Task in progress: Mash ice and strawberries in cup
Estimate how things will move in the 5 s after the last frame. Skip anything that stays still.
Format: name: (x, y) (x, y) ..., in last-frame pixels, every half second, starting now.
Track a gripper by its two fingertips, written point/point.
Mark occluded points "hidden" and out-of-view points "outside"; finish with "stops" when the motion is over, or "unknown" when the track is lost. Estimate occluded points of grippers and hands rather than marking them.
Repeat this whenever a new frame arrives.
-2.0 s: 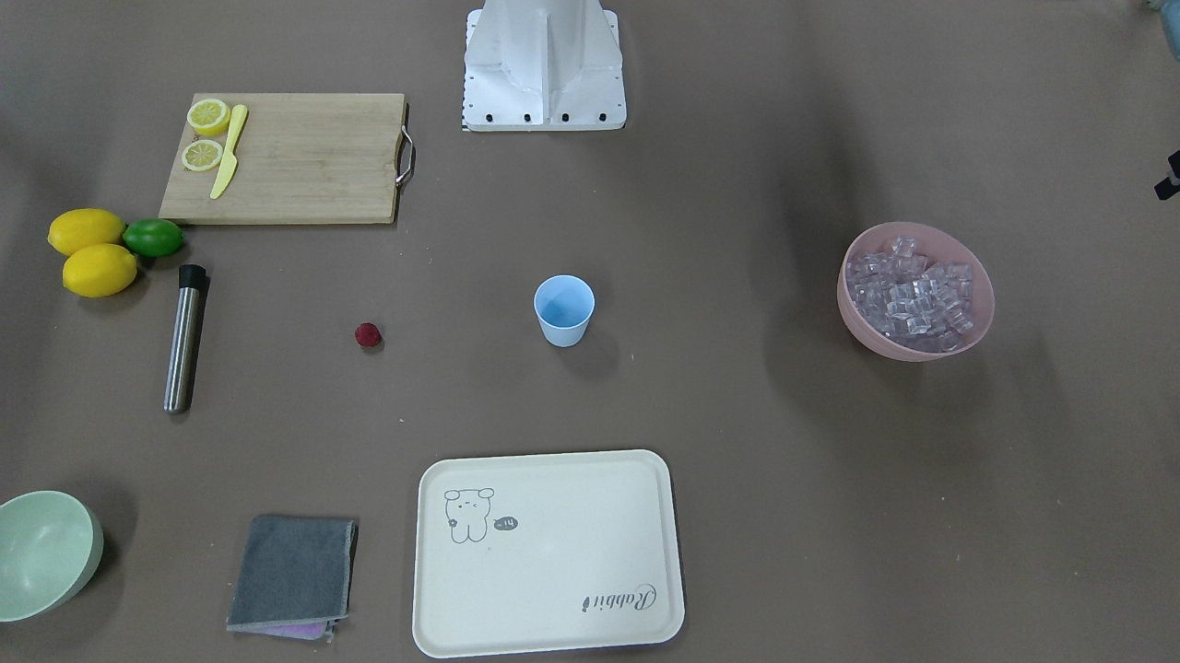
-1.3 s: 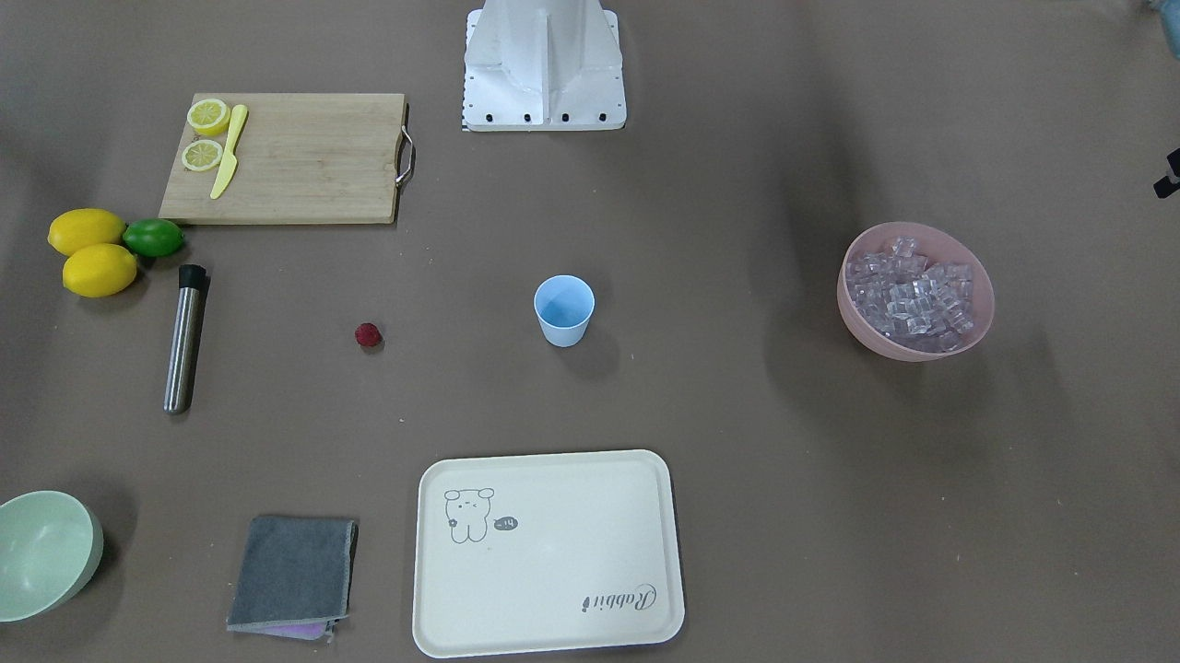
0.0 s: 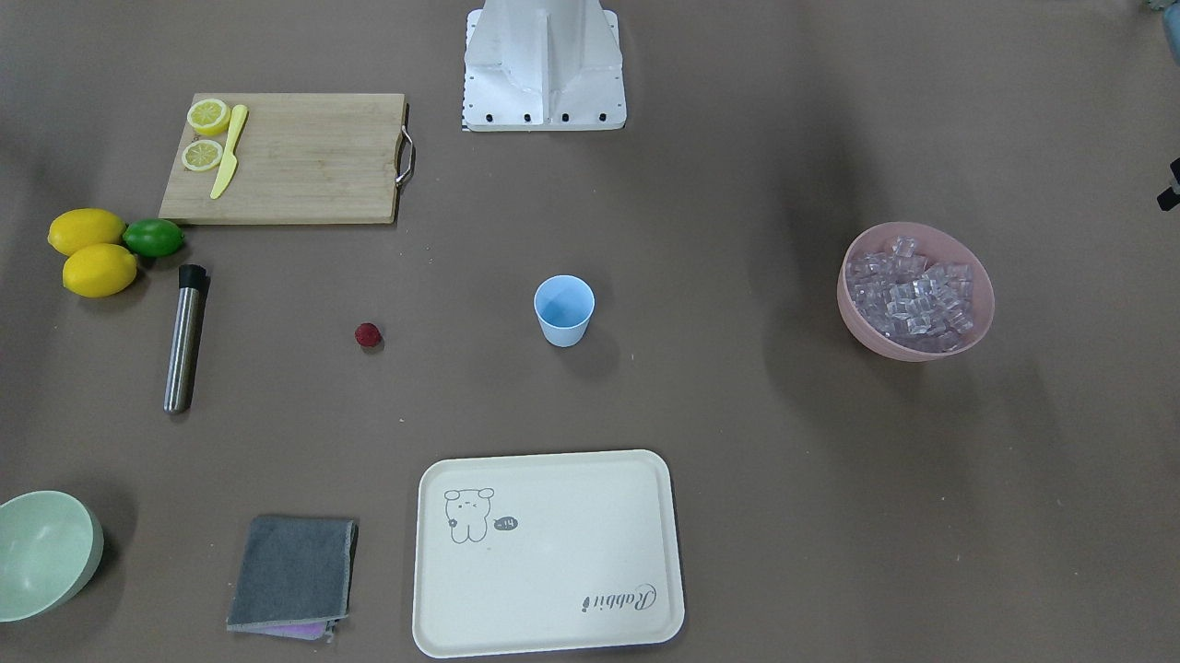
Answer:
robot's left gripper: outside/(1166, 206) outside/(1176, 237) outside/(1164, 258) outside/(1145, 261) (1122, 290)/(1050, 275) (1019, 301)/(951, 285) (970, 296)/(906, 287) (966, 288)/(903, 280) (961, 288)/(900, 280) (951, 290)/(903, 283) (950, 290)/(904, 283)

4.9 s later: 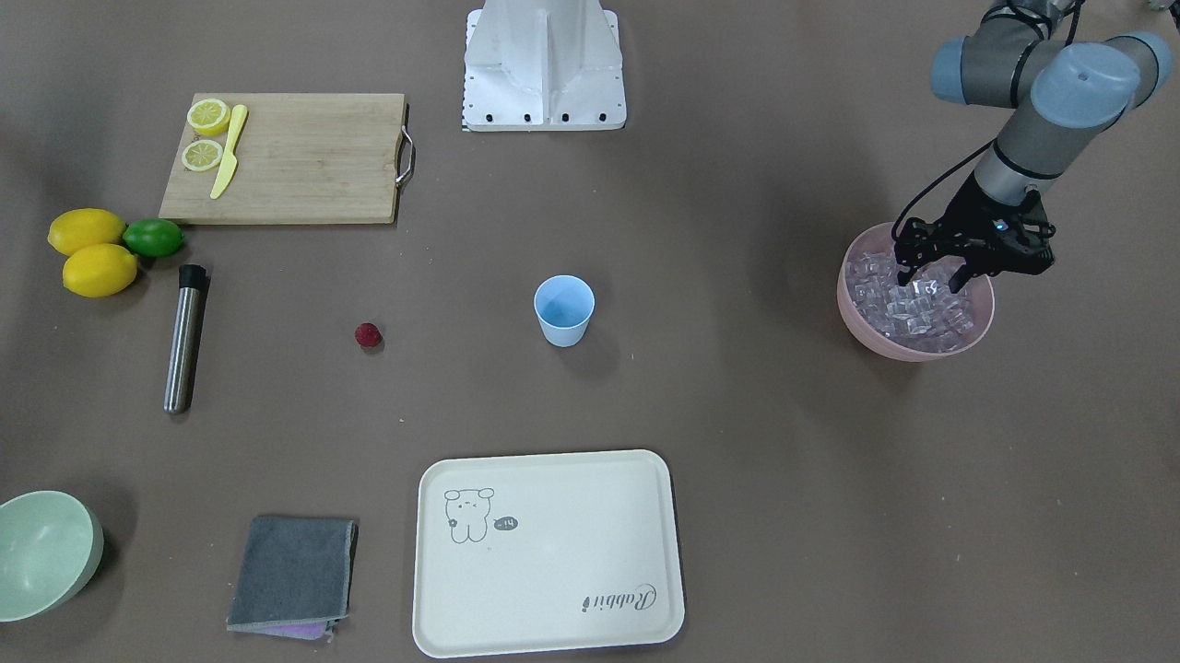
clear ice cube: (929, 287) (929, 287) (928, 286) (909, 287) (884, 289) (839, 290) (736, 288) (668, 294) (625, 304) (583, 315) (562, 320)
robot's left gripper: (951, 290)/(903, 283) (947, 290)/(906, 284) (935, 289)/(915, 286) (930, 285)/(915, 283) (909, 286)/(894, 283) (852, 297)/(836, 292) (735, 292)/(720, 288) (614, 273)/(598, 271) (569, 283)/(553, 282) (583, 283)/(540, 278) (639, 258)/(571, 249)

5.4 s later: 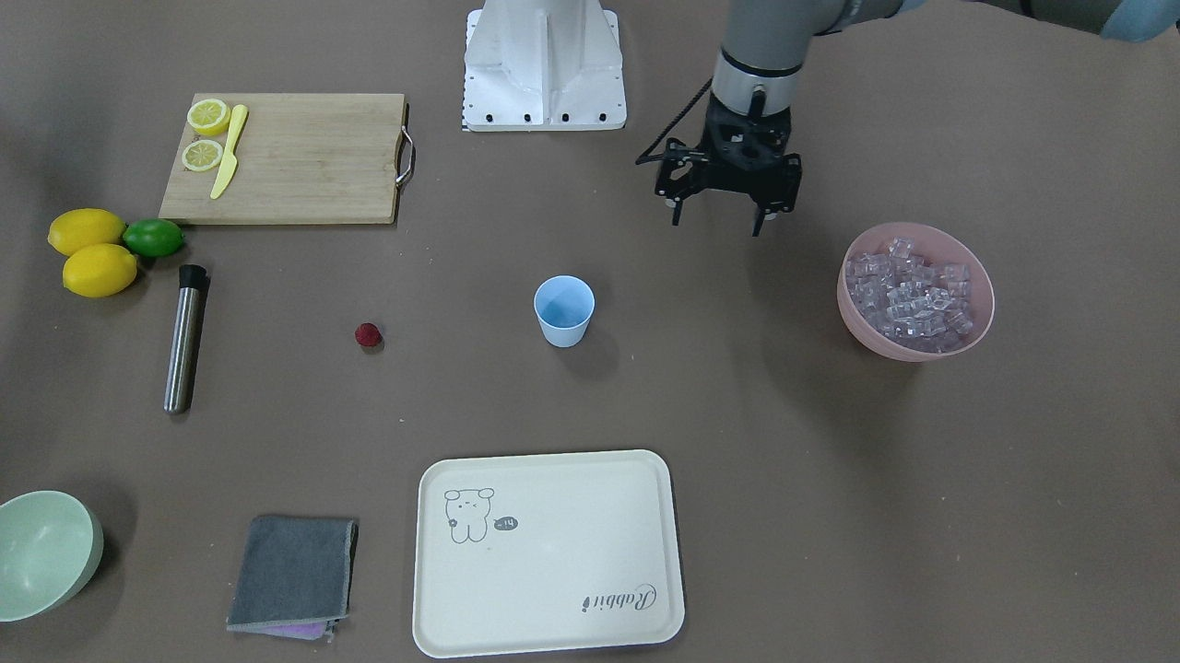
robot's left gripper: (747, 234)/(676, 224) (861, 237)/(789, 221) (918, 271)/(849, 250) (956, 281)/(889, 257) (964, 290)/(905, 264) (965, 290)/(905, 264) (946, 282)/(897, 259) stops

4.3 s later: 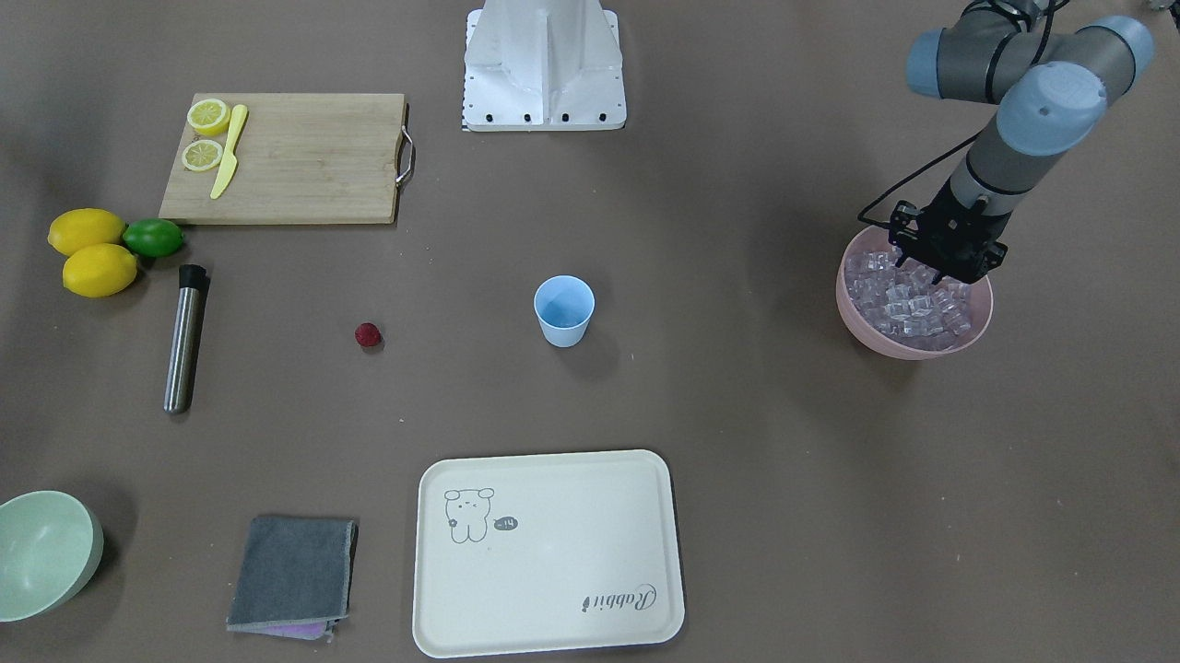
clear ice cube: (916, 274) (916, 275) (916, 276) (916, 277) (914, 278) (914, 278) (916, 278) (851, 282) (776, 287) (700, 296) (623, 305)
robot's left gripper: (937, 280)/(901, 263) (938, 282)/(900, 263) (941, 283)/(897, 262) (939, 284)/(899, 265) (926, 280)/(905, 270) (922, 276)/(904, 268) (929, 276)/(911, 266) (894, 286)/(875, 277) (779, 280)/(760, 274) (638, 273)/(620, 270) (578, 266)/(559, 264)

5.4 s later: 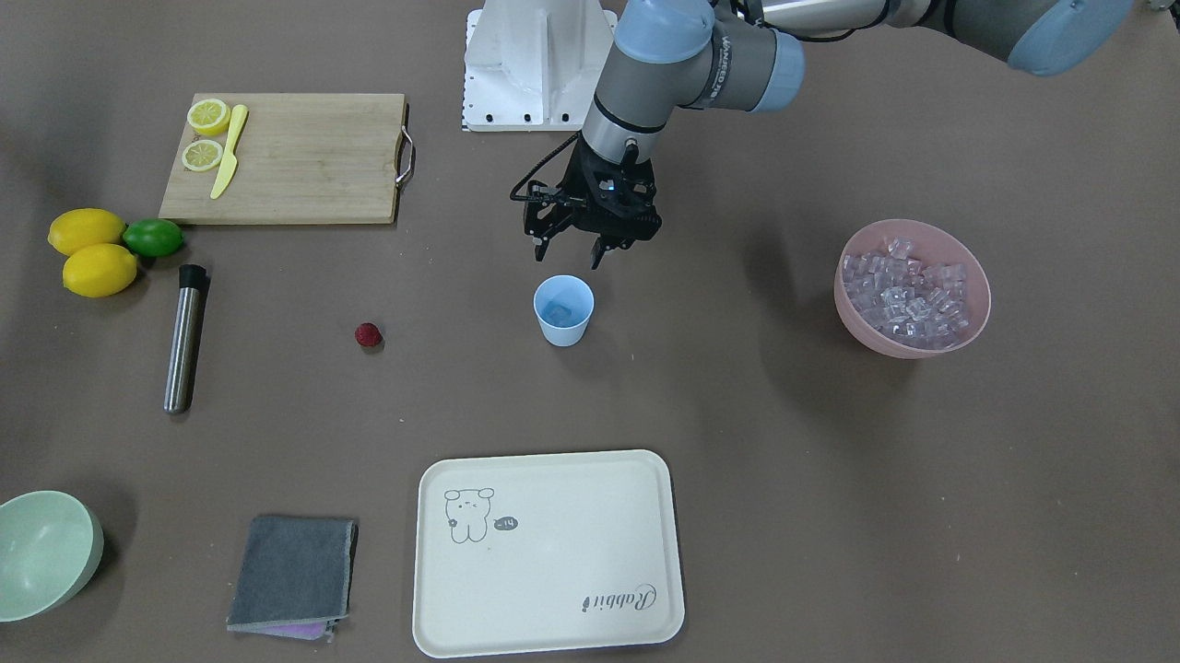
robot's left gripper: (586, 267)/(548, 261) (638, 263)/(573, 250) (766, 266)/(698, 248) (911, 284)/(841, 259) (953, 318)/(888, 284) (954, 321)/(896, 283) (959, 321)/(911, 286) (941, 316)/(899, 282) (937, 316)/(899, 284) (939, 320)/(902, 290) (946, 332)/(909, 303)

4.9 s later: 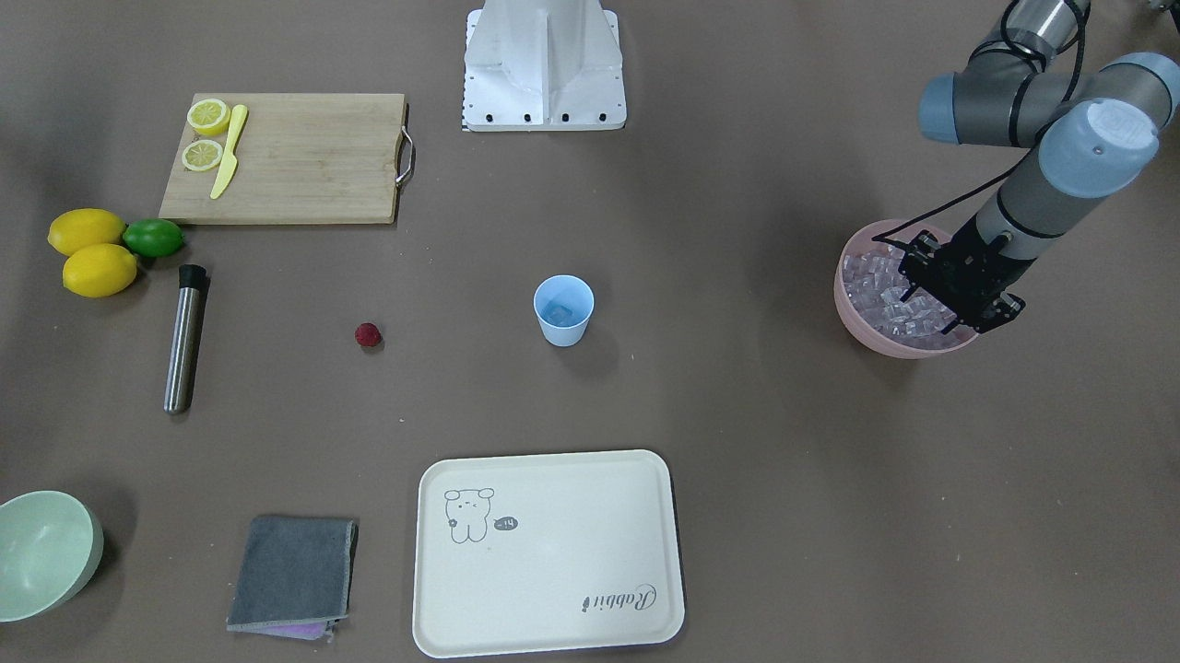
robot's left gripper: (945, 329)/(907, 299) (946, 334)/(909, 305) (942, 332)/(911, 308) (930, 324)/(917, 314) (928, 318)/(928, 318) (934, 325)/(923, 316) (939, 332)/(899, 307) (943, 328)/(894, 306) stops

